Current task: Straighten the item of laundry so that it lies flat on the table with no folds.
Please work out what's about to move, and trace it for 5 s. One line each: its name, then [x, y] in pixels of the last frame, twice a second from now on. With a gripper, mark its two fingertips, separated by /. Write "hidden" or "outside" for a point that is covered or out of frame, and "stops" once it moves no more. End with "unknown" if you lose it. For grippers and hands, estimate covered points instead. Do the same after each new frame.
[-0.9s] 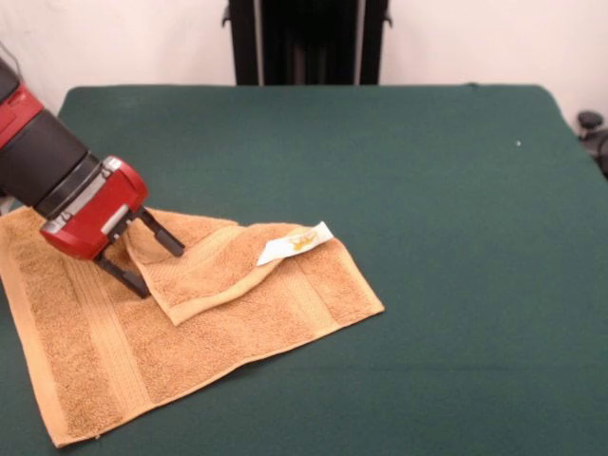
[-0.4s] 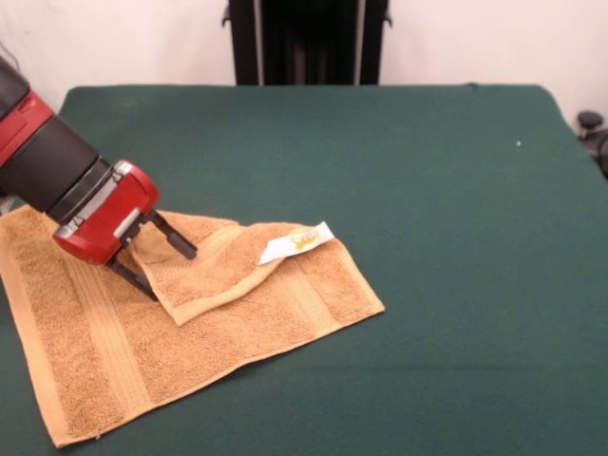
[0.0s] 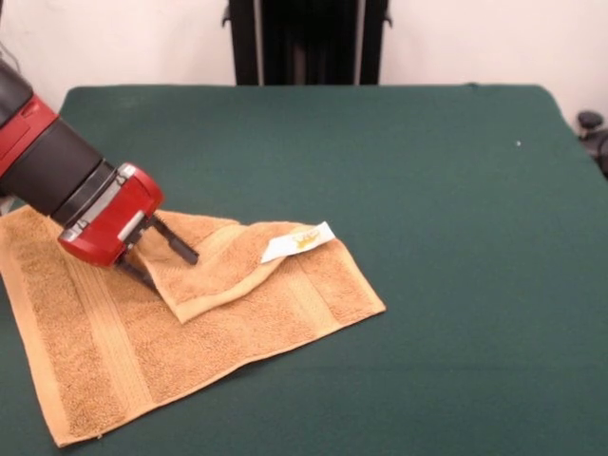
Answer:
orange towel: [165, 302] [165, 302] [165, 301] [163, 298] [161, 292] [161, 289] [166, 277] [174, 264] [181, 260] stops
gripper: [192, 270]/[183, 282] [189, 276]/[189, 276] [190, 267]/[190, 267] [198, 219]/[198, 219] [207, 193]/[207, 193] [233, 188]/[233, 188] [254, 157]/[254, 157] [244, 137]/[244, 137] [246, 146]/[246, 146] stops

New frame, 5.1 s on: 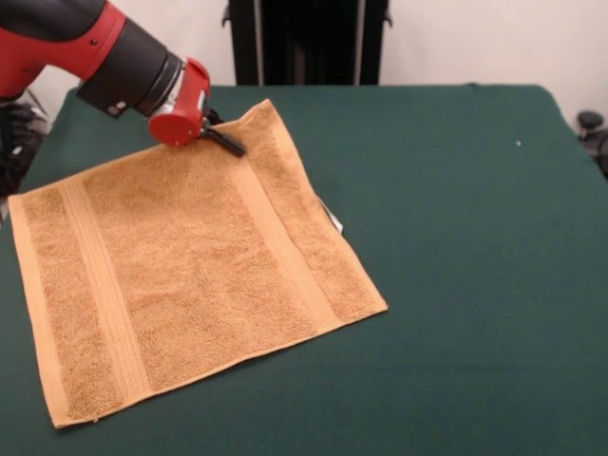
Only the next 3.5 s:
gripper: [246, 146]/[246, 146] [243, 145]/[243, 145] [227, 131]/[226, 134] [226, 121]/[221, 144] [217, 96]/[215, 121] [184, 11]/[185, 39] [189, 19]/[190, 47] unknown

